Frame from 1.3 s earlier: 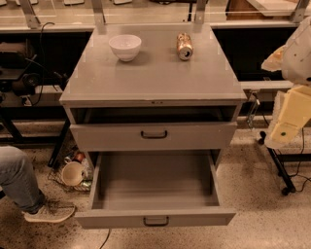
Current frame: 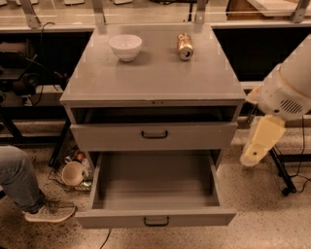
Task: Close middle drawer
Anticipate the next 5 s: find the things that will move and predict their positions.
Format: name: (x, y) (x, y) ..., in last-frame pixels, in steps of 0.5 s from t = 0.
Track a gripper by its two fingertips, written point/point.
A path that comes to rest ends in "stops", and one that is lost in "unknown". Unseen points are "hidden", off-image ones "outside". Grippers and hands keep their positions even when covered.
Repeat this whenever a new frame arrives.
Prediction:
gray drawer with black handle: (155, 190) (155, 190) (155, 190) (155, 190) (155, 190) (155, 190) (155, 190) (155, 190) (155, 187) (155, 181) (154, 176)
robot gripper with yellow fingers: (248, 163)/(247, 99) (239, 181)/(239, 130) (230, 199)/(230, 162) (222, 215)/(223, 189) (218, 228)/(216, 210) (213, 241)/(210, 230) (210, 245)/(206, 238) (207, 244)/(202, 239) (204, 237)/(199, 231) (198, 224)/(193, 218) (192, 214)/(187, 208)

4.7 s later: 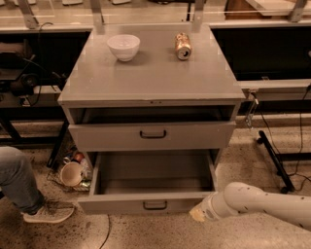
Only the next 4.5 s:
gray drawer with black handle: (154, 178) (154, 175) (155, 166) (155, 163) (155, 161) (154, 158) (154, 155) (154, 154) stops
robot gripper with yellow fingers: (195, 218)/(190, 212) (190, 212)/(185, 206) (187, 205)/(181, 199) (181, 195)/(176, 189) (180, 191)/(176, 186) (181, 186)/(178, 181) (183, 181)/(179, 176) (184, 178)/(181, 173) (186, 176)/(183, 170) (193, 179)/(190, 174)

